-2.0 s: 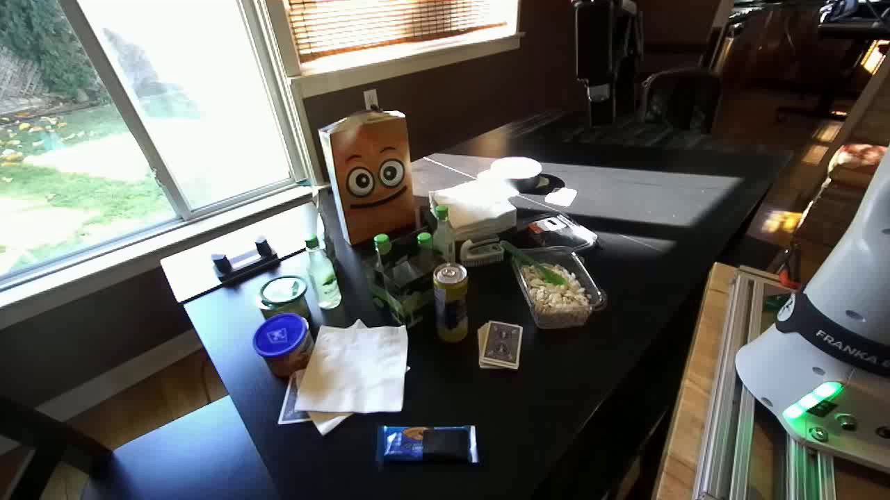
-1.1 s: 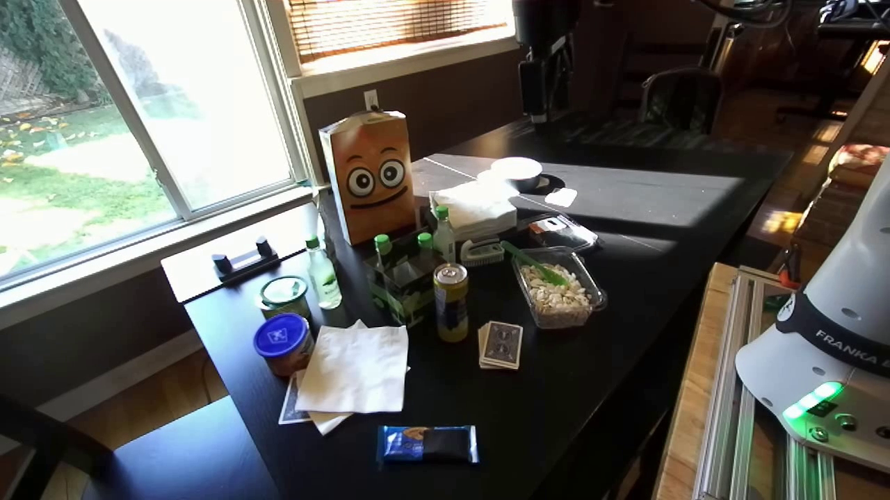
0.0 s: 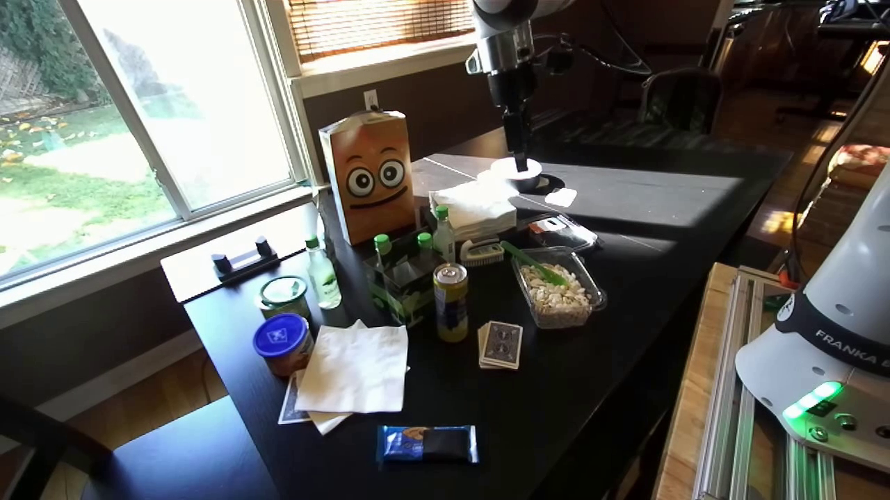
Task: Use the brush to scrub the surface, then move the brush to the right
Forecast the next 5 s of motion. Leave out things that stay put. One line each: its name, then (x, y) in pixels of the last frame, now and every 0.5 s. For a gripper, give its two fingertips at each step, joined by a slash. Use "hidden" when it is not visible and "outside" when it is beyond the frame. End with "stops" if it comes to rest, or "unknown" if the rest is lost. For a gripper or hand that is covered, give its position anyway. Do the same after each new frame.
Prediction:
gripper: (529, 155)/(524, 170) (508, 204)/(505, 216) (505, 210)/(502, 223) (493, 210)/(488, 226) (483, 228)/(479, 245) (485, 238)/(481, 249) (479, 244)/(478, 248) (484, 244)/(483, 248) (481, 244)/(479, 249) (482, 247)/(478, 251) (485, 254)/(474, 266)

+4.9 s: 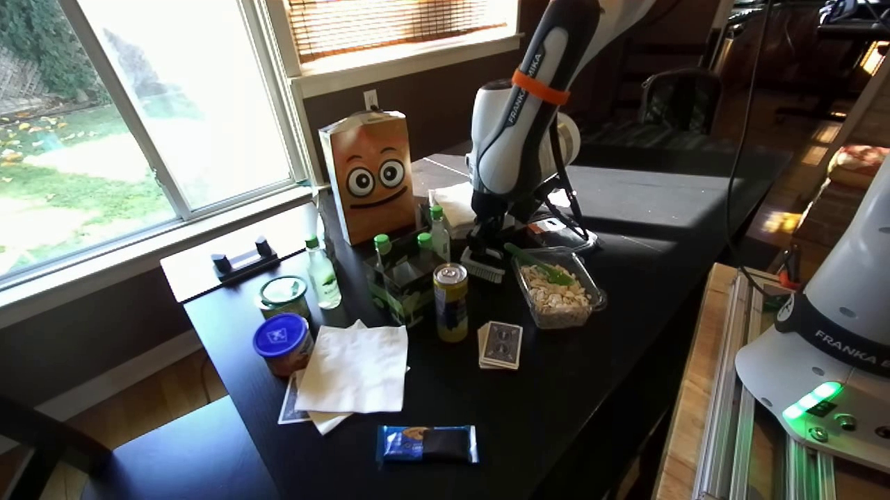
white scrub brush: (484, 264) (473, 281) stops
gripper: (488, 250)/(481, 259) (478, 248)/(461, 262) (488, 247)/(473, 256) (472, 243)/(460, 255) (470, 235)/(459, 249) (477, 241)/(463, 264) (474, 244)/(460, 268) (469, 248)/(458, 266) (470, 261)/(462, 273) (476, 260)/(463, 279) (476, 258)/(458, 280)

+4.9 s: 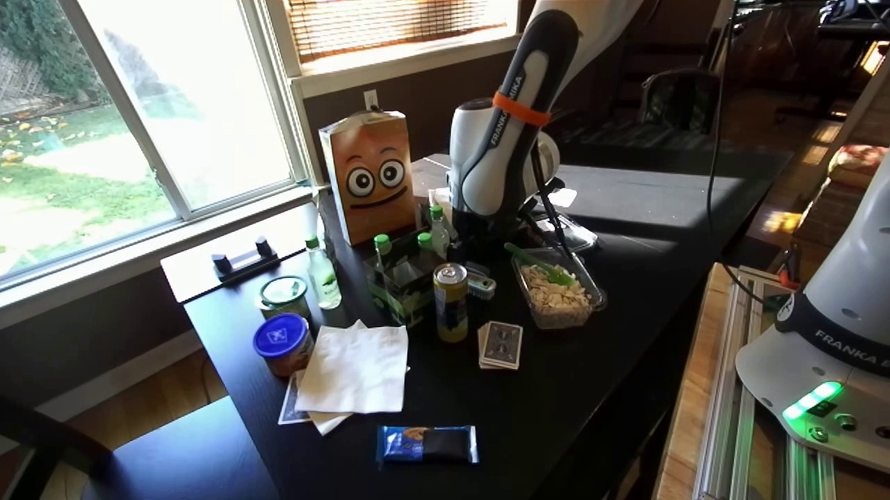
white scrub brush: (474, 281) (479, 276) (483, 272) (470, 285) (473, 273) (475, 265) (475, 269) (479, 264) (478, 267) (476, 252) (485, 214)
gripper: (476, 257)/(458, 280) (474, 269)/(464, 281) (482, 262)/(473, 271) (461, 282)/(453, 292) (473, 260)/(464, 268) (468, 265)/(460, 274) (470, 264)/(462, 272) (481, 254)/(472, 262) (465, 271)/(458, 279) (477, 253)/(470, 260) (471, 203)/(462, 207)

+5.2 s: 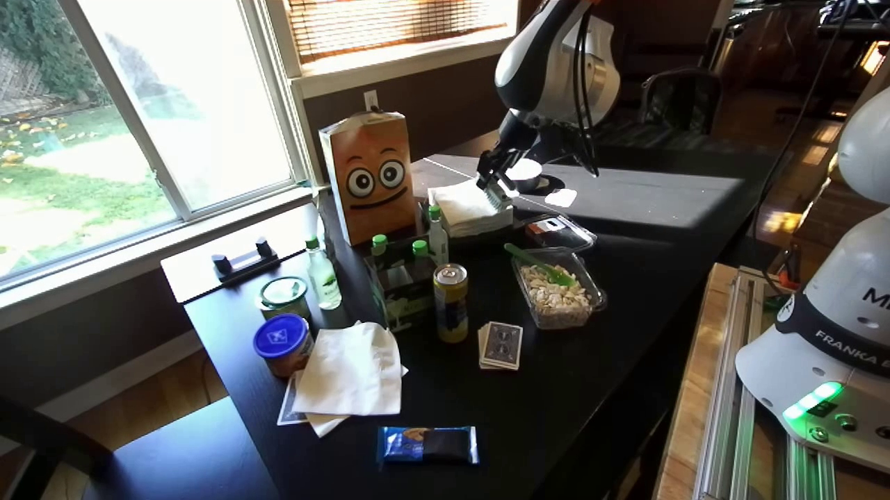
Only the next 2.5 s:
white scrub brush: (495, 193) (557, 179) (573, 181) (621, 202) (595, 201) (598, 204)
gripper: (491, 183)/(481, 187) (560, 169)/(547, 172) (572, 175)/(558, 178) (630, 194)/(615, 197) (595, 191)/(581, 193) (602, 199)/(588, 202)

